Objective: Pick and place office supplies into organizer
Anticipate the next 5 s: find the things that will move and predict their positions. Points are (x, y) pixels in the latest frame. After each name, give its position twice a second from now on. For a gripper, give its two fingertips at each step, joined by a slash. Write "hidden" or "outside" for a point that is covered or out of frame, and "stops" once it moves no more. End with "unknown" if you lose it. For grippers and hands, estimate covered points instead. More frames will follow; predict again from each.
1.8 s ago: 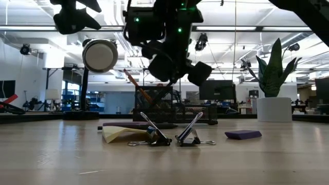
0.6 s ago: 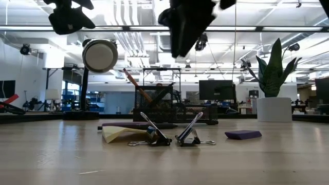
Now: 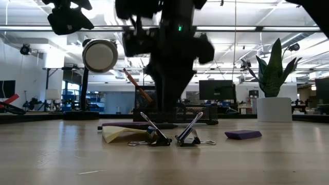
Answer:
black pen: (138, 127) (138, 127) (138, 127) (138, 127) (140, 127) (140, 127) (133, 120) (95, 87) (124, 63) (154, 56) (158, 71)
robot's left gripper: (93, 26)/(92, 10) (92, 28)/(91, 12) (91, 30)/(90, 15) (89, 32)/(88, 17) (90, 32)/(88, 17) (90, 32)/(89, 18) (90, 32)/(90, 18) (93, 15)/outside outside outside (89, 3)/outside
robot's right gripper: (166, 112)/(161, 111) (166, 120)/(162, 118) (160, 121)/(157, 120) (156, 125)/(154, 123) (155, 132)/(154, 130) (147, 134)/(146, 133) (143, 134)/(143, 134) (98, 95)/(98, 95) (105, 65)/(106, 65) (153, 57)/(154, 57) (158, 70)/(159, 71)

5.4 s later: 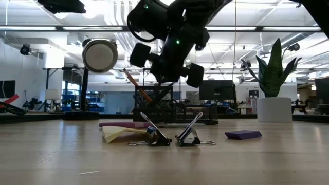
black pen: (161, 84) (157, 97) stops
black binder clip: (191, 136) (191, 136) (191, 136) (191, 136) (191, 136) (191, 136) (191, 136) (189, 136) (182, 138) stops
robot's left gripper: (89, 13)/(87, 10) (91, 17)/(90, 15) (98, 18)/(98, 16) (99, 19)/(100, 13) (98, 40)/(98, 32) (99, 36)/(99, 23) (96, 36)/(97, 21) (96, 39)/(96, 25) stops
robot's right gripper: (159, 81)/(160, 81) (150, 85)/(151, 86) (140, 74)/(150, 77) (174, 81)/(175, 81) (200, 105)/(203, 111) (230, 113)/(216, 115) (238, 116)/(225, 116) (225, 107)/(214, 108) (205, 123)/(197, 123) (190, 113)/(189, 117) (191, 120)/(190, 122)

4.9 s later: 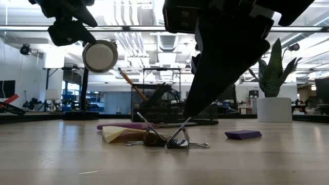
black binder clip: (182, 138) (183, 138) (185, 138) (168, 129) (155, 99) (154, 103) (153, 111) (154, 114) stops
yellow sticky note pad: (130, 134) (130, 134) (130, 134) (129, 134) (122, 133) stops
robot's right gripper: (188, 114)/(187, 118) (189, 123)/(189, 125) (189, 125)/(189, 126) (177, 122)/(178, 122) (159, 84)/(159, 84) (158, 98)/(158, 98) (159, 106)/(160, 106) (154, 102)/(161, 102) (194, 112)/(183, 111) (176, 98)/(165, 99) (151, 110)/(148, 110)

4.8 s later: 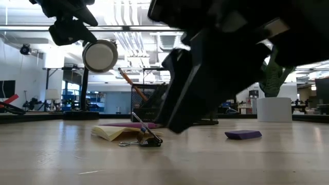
black binder clip: (146, 136) (146, 136) (146, 136) (147, 137) (150, 135) (153, 132) (155, 131) (156, 131) (153, 134) (148, 139) (143, 143)
robot's right gripper: (171, 125)/(161, 121) (146, 110)/(149, 112) (132, 104)/(137, 108) (128, 123)/(134, 124) (130, 118)/(135, 116) (151, 124)/(155, 119) (141, 108)/(149, 107) (144, 125)/(150, 123) (153, 124)/(155, 123) (159, 77)/(160, 77) (163, 77)/(163, 77)

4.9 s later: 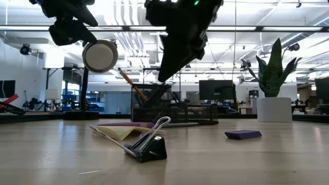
black binder clip: (143, 143) (143, 143) (143, 143) (143, 143) (143, 143) (143, 143) (141, 143) (139, 142) (137, 142) (136, 143) (134, 138)
robot's right gripper: (161, 80)/(161, 80) (176, 88)/(170, 91) (180, 91)/(159, 95) (171, 129)/(154, 124) (165, 127)/(152, 123) (167, 133)/(156, 129) (163, 132)/(158, 129) (160, 131)/(156, 129) (157, 122)/(154, 122) (148, 116)/(147, 119) (139, 123)/(139, 125)

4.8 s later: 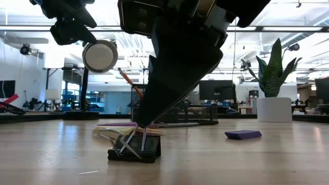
black binder clip: (134, 145) (134, 126) (134, 106) (140, 88) (156, 80) (158, 97) (156, 109) (153, 115) stops
yellow sticky note pad: (124, 132) (123, 127) (122, 122) (137, 118) (183, 120) (186, 123) stops
purple-handled scissors: (142, 126) (142, 126) (142, 126) (139, 126) (133, 126) stops
robot's left gripper: (96, 40)/(95, 27) (96, 40)/(95, 27) (96, 40)/(95, 27) (96, 39)/(95, 25) (95, 37)/(93, 23) (95, 38)/(93, 24) (97, 39)/(96, 26) (97, 39)/(97, 26) (98, 44)/(98, 32) (108, 59)/(109, 47) (137, 84)/(137, 73)
robot's right gripper: (141, 121)/(140, 124) (137, 139)/(138, 141) (133, 123)/(133, 123) (137, 76)/(137, 76) (144, 68)/(144, 68) (156, 85)/(156, 85) (152, 100)/(152, 100) (151, 96)/(161, 96) (210, 116)/(208, 109) (209, 121)/(210, 115) (216, 127)/(214, 121)

